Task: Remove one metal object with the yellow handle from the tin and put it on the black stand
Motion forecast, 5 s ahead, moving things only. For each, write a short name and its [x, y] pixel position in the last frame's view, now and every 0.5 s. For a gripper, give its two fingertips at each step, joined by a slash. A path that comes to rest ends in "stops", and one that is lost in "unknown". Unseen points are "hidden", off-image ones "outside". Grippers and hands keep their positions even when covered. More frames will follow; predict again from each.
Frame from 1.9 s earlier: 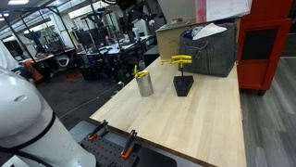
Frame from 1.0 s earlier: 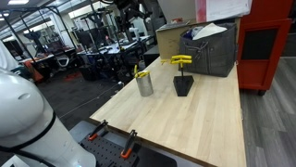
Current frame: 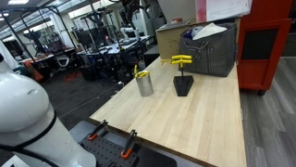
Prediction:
gripper: [149, 19]/[136, 29] [144, 29]/[131, 37] [143, 32]/[130, 39] [136, 47]/[123, 51] [135, 64]/[121, 65] [134, 69]/[126, 70] [133, 68]/[127, 69] [137, 65]/[124, 68] [136, 58]/[124, 63] [138, 68]/[126, 73] [139, 74]/[132, 76]

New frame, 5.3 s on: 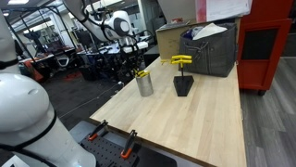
yellow T-handle hex key: [140, 81] [139, 80] [138, 76] [136, 71] [135, 66] [135, 62] [140, 58] [145, 54] [153, 63] [161, 72] [165, 67]
gripper: [137, 74]/[135, 75] [135, 71]/[133, 72] [134, 70]/[132, 71] [133, 64]/[131, 64] [132, 56]/[130, 55] [133, 51]/[131, 50] [137, 48]/[135, 46] [142, 41]/[140, 40] [147, 54]/[145, 52] [158, 61]/[157, 59] [164, 57]/[163, 56]

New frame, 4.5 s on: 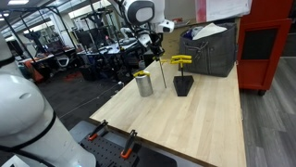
yellow T-handle hex key: [160, 72] [165, 68] [170, 64] [171, 64] [177, 63] [181, 62] [182, 63] stops
gripper: [158, 61]/[156, 59] [164, 58]/[163, 57] [166, 53]/[165, 52] [166, 54]/[165, 53] [175, 54]/[174, 52] [178, 50]/[177, 49] [178, 51]/[177, 50] [179, 53]/[178, 52] stops

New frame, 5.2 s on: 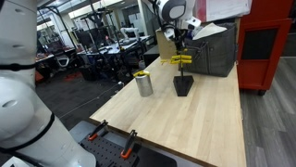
yellow T-handle hex key: [182, 64] [183, 65] [183, 66] [183, 66] [183, 67] [183, 69] [182, 70] stops
gripper: [179, 55]/[178, 53] [180, 55]/[179, 54] [180, 56]/[179, 54] [180, 56]/[179, 54] [180, 56]/[179, 55] [180, 58]/[179, 57] [180, 60]/[180, 59] [181, 60]/[180, 59] [184, 63]/[180, 58] [187, 59]/[181, 52] [185, 53]/[178, 46]

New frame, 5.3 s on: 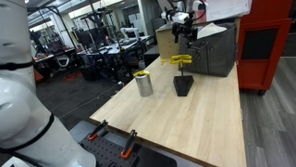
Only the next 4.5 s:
gripper: [189, 48]/[177, 43] [188, 47]/[172, 46] [180, 53]/[163, 52] [175, 54]/[157, 52] [170, 51]/[152, 50] [165, 53]/[147, 52] [163, 53]/[146, 52] stops

